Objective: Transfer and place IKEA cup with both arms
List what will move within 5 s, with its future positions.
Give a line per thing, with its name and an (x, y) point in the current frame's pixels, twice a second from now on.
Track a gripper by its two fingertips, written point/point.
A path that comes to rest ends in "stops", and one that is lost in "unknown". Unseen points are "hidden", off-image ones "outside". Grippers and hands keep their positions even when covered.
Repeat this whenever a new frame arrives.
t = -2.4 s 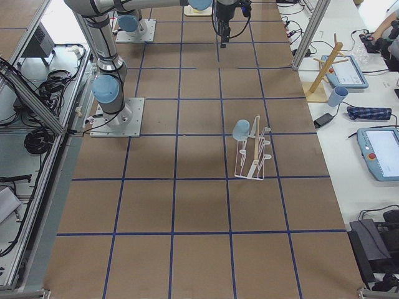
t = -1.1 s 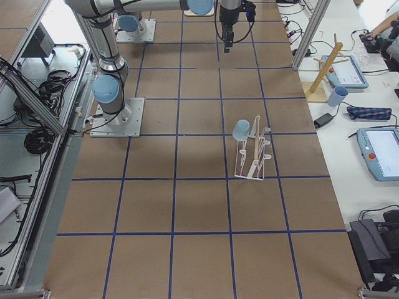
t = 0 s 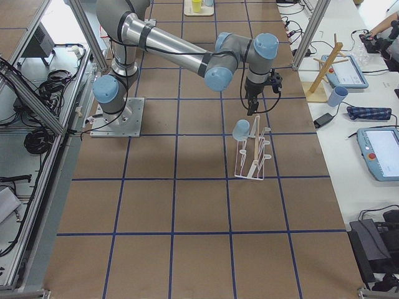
light blue cup: (241, 130) (241, 130) (241, 130) (241, 130) (241, 130) (238, 115) (235, 96) (231, 76) hidden hidden hidden
robot's right gripper: (248, 98)/(250, 114) (242, 112)/(244, 128) (241, 117)/(243, 133) (241, 121)/(243, 136) (241, 123)/(243, 135) (243, 118)/(244, 130) (235, 101)/(237, 112) (230, 71)/(232, 84) (227, 35)/(229, 50) (224, 9)/(226, 24) outside/(221, 4)

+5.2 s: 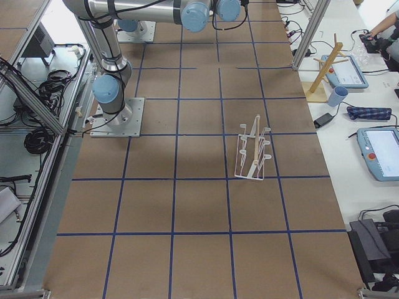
robot's left gripper: outside outside outside outside outside outside outside outside outside outside (236, 6)/(236, 6)
robot's right gripper: outside/(220, 0) outside outside/(222, 0) outside/(222, 0) outside outside outside/(220, 0) outside/(218, 5) (205, 2)/(211, 23) (210, 34)/(212, 52) (216, 44)/(216, 59)

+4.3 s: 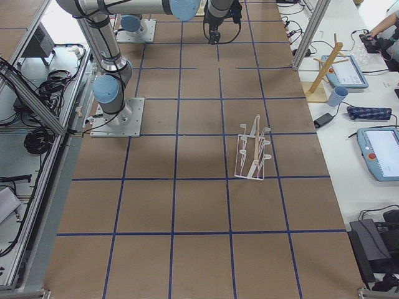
robot's left gripper: outside (239, 3)/(240, 3) (227, 7)/(227, 7) outside outside (211, 4)/(211, 5) (209, 8)/(209, 8) (209, 8)/(209, 8) (208, 6)/(208, 9) outside/(211, 3) outside
robot's right gripper: (206, 23)/(210, 42) (215, 45)/(215, 60) (218, 40)/(217, 54) (223, 35)/(222, 48) stops

